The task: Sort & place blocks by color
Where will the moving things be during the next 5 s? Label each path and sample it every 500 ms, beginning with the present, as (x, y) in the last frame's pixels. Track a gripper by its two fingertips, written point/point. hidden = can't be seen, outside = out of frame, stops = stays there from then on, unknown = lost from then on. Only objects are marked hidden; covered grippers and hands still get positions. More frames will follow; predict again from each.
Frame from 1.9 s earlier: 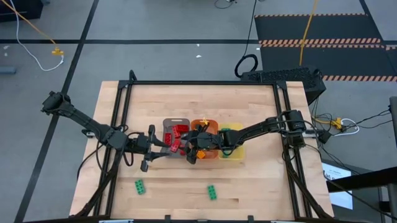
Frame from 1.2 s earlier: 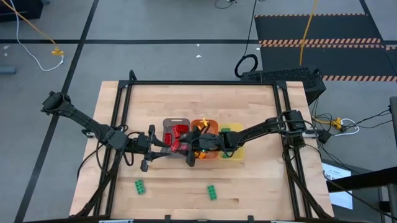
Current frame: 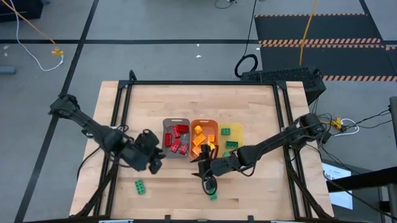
green block: (140, 186) hidden hidden hidden hidden hidden hidden (184, 172) (215, 145) (227, 131) (226, 138)
robot's left gripper: (164, 151)/(166, 155) (144, 172)/(147, 178) (140, 177)/(138, 187) (143, 174)/(134, 190) (145, 178)/(136, 192) (143, 182)/(139, 189) (152, 186)/(150, 192) (178, 169)/(179, 175) (214, 145)/(215, 151) (222, 131)/(225, 137) (225, 129)/(229, 141)
robot's right gripper: (191, 172)/(190, 161) (196, 167)/(194, 157) (195, 158)/(195, 148) (197, 163)/(197, 152) (198, 164)/(197, 153) (198, 163)/(197, 153) (199, 163)/(198, 153) (218, 171)/(217, 159) (234, 169)/(230, 157) (237, 169)/(233, 157) (238, 171)/(234, 159)

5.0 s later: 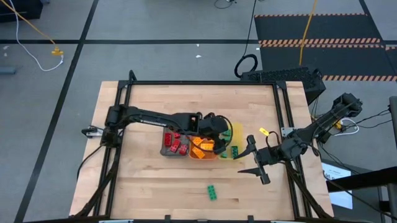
green block: (212, 193) (212, 193) (212, 193) (212, 193) hidden hidden hidden (212, 193) (212, 193) hidden (219, 155)
robot's left gripper: (225, 129)/(229, 141) (209, 153)/(209, 163) (197, 147)/(196, 152) (176, 149)/(174, 153) (175, 144)/(173, 149) (171, 138)/(170, 143) stops
robot's right gripper: (238, 171)/(234, 159) (238, 177)/(233, 165) (236, 177)/(231, 165) (229, 173)/(226, 160) (206, 161)/(209, 152) (207, 188)/(211, 179) (209, 195)/(216, 189) (209, 195)/(216, 190) (213, 191)/(216, 187) (203, 185)/(206, 181) (221, 157)/(225, 153)

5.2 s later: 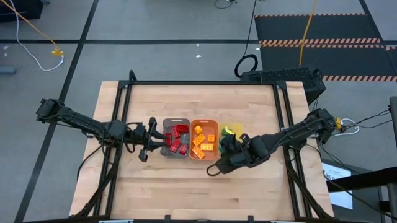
robot's left gripper: (170, 139)/(169, 144) (170, 139)/(169, 144) (170, 140)/(169, 144) (171, 140)/(170, 145) (171, 140)/(170, 144) (171, 135)/(171, 139) (171, 131)/(172, 135) (169, 126)/(170, 130) (160, 128)/(160, 128) (161, 134)/(161, 134) (159, 133)/(159, 133)
robot's right gripper: (223, 152)/(227, 148) (230, 147)/(234, 144) (226, 145)/(233, 138) (227, 146)/(234, 138) (216, 157)/(220, 147) (212, 144)/(216, 133) (208, 137)/(209, 136) (210, 126)/(210, 126) (232, 127)/(232, 127) (243, 131)/(243, 131) (246, 134)/(246, 134)

